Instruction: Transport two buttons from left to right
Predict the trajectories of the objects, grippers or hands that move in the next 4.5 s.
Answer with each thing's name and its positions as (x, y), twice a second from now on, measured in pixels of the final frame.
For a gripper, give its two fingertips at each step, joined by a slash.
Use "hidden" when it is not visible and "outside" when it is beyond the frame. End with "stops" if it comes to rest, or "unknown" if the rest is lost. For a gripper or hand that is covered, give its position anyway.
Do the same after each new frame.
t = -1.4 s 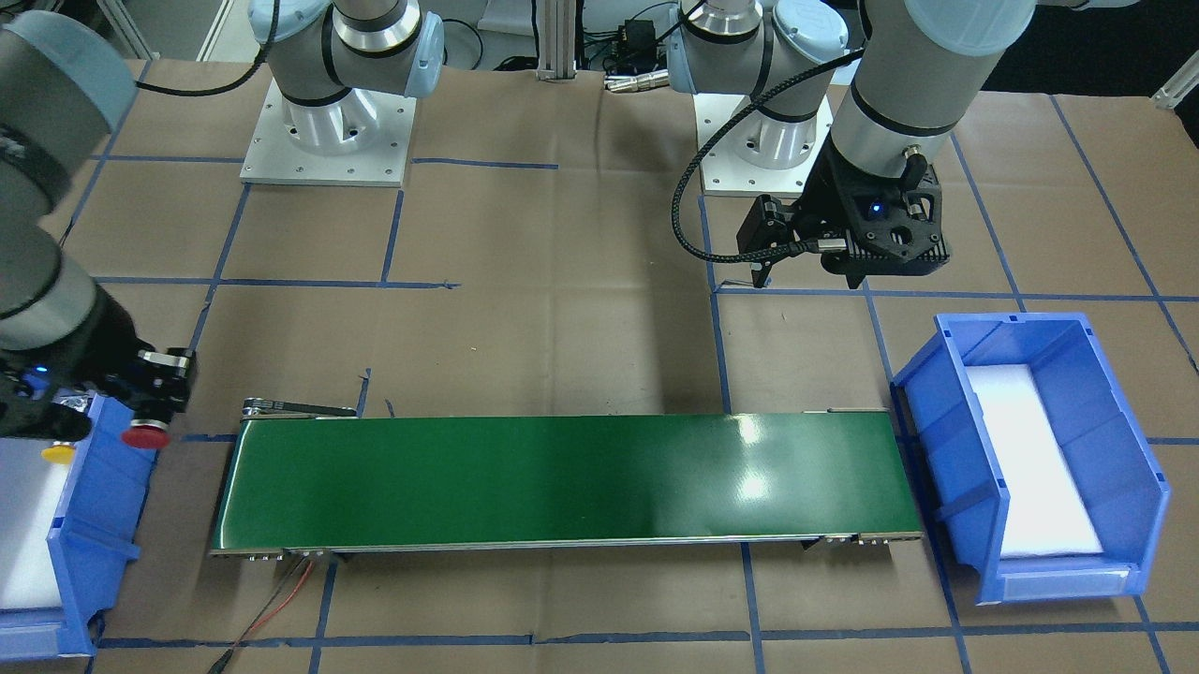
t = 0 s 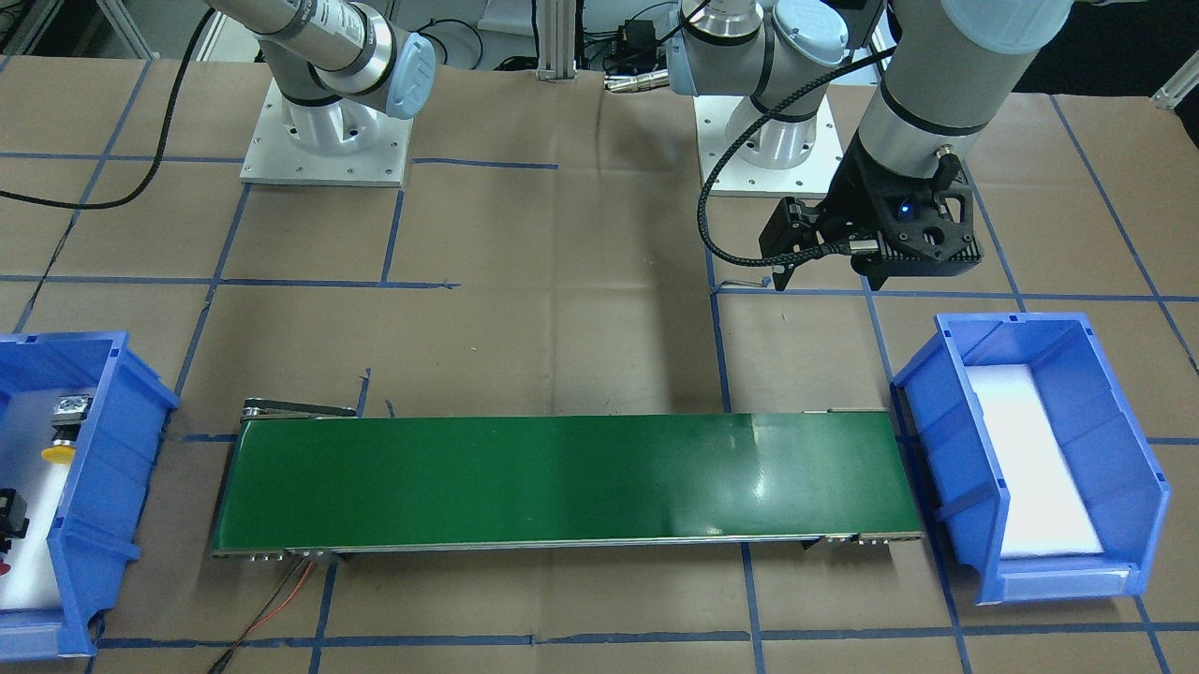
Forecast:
red push button: (0, 534) (12, 539) (24, 545) stops
robot's right gripper: (9, 529)/outside (40, 537)/(2, 540) (51, 531)/outside outside (37, 397)/outside (322, 285)/(218, 279) (389, 259)/(292, 255) stops

